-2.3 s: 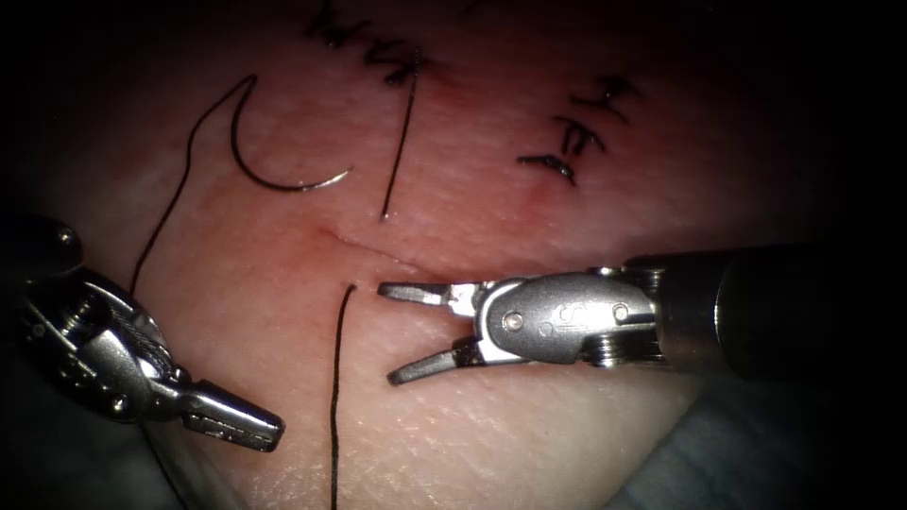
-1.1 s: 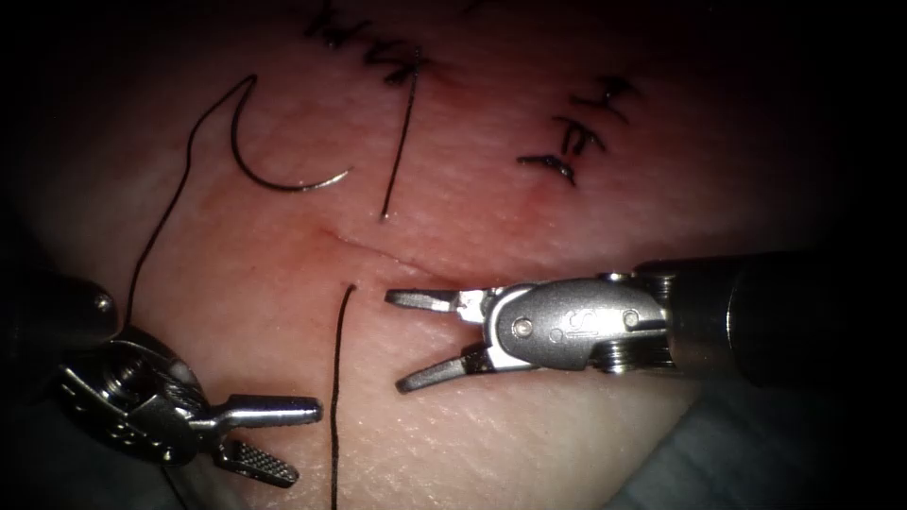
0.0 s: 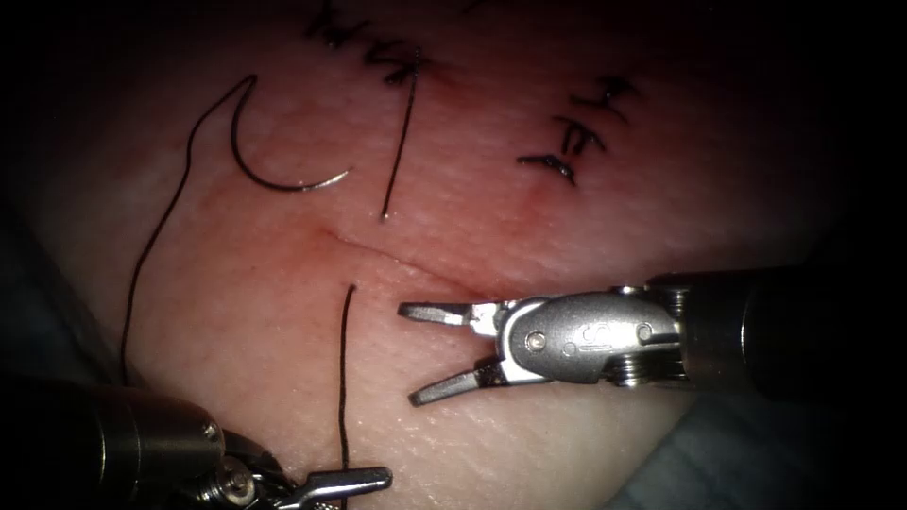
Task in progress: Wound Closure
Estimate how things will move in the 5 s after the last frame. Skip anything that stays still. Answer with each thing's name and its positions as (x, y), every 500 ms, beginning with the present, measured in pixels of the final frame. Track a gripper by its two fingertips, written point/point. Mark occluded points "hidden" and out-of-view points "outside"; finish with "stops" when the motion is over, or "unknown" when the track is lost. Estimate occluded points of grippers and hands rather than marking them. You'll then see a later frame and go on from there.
black suture thread: (342, 382) (336, 381) (333, 374) (341, 360) (354, 347) (361, 346) (368, 346) (371, 345) (389, 334) (398, 322) (402, 312)
left gripper: (390, 477)/(357, 508) (384, 485)/(379, 500) (382, 455)/(374, 472) (391, 410)/(383, 429) (402, 372)/(395, 392) (410, 362)/(402, 381) (417, 351)/(408, 371) (423, 331)/(396, 386) (421, 303)/(377, 408) (400, 311)/(356, 419) (370, 324)/(330, 425)
right gripper: (398, 309)/(411, 399) (398, 310)/(411, 399) (394, 289)/(403, 375) (383, 251)/(389, 333) (366, 245)/(371, 315) (350, 259)/(353, 305) (334, 273)/(335, 295) (333, 277)/(334, 294) (366, 252)/(367, 269) (391, 217)/(391, 233) (408, 187)/(408, 203)

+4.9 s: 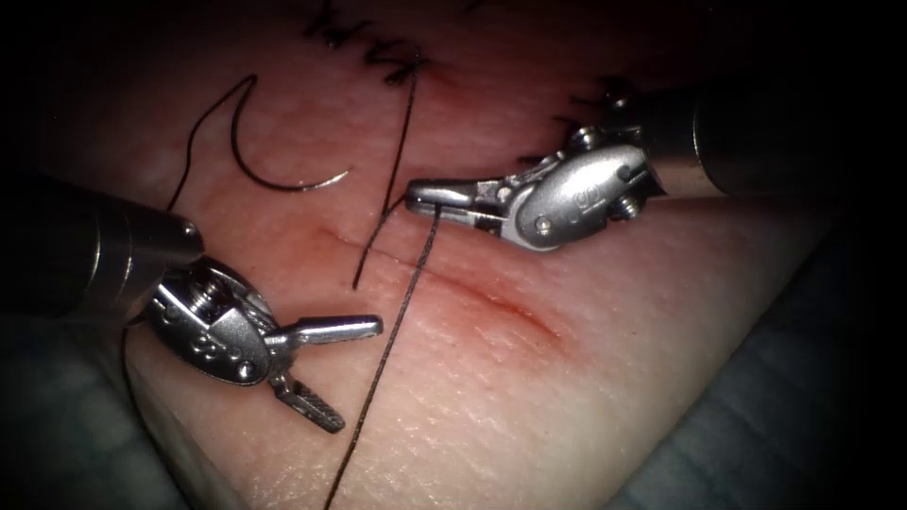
black suture thread: (402, 312) (402, 309) (402, 309) (402, 308) (400, 309) (396, 311) (344, 307) (275, 284) (246, 254) (238, 225) (241, 204)
left gripper: (381, 324)/(340, 426) (378, 355)/(345, 426) (393, 401)/(352, 467) (409, 433)/(363, 492) (400, 457)/(358, 507) (386, 472)/(368, 495) (334, 440)/(327, 453) (247, 364)/(243, 380) (186, 310)/(184, 327) (146, 278)/(145, 295) (162, 265)/(162, 283)
right gripper: (408, 188)/(407, 204) (410, 184)/(410, 200) (411, 180)/(410, 196) (410, 178)/(408, 193) (410, 177)/(408, 193) (408, 179)/(406, 195) (403, 195)/(403, 210) (386, 233)/(387, 249) (390, 240)/(385, 284) (415, 220)/(398, 309) (469, 187)/(432, 279)

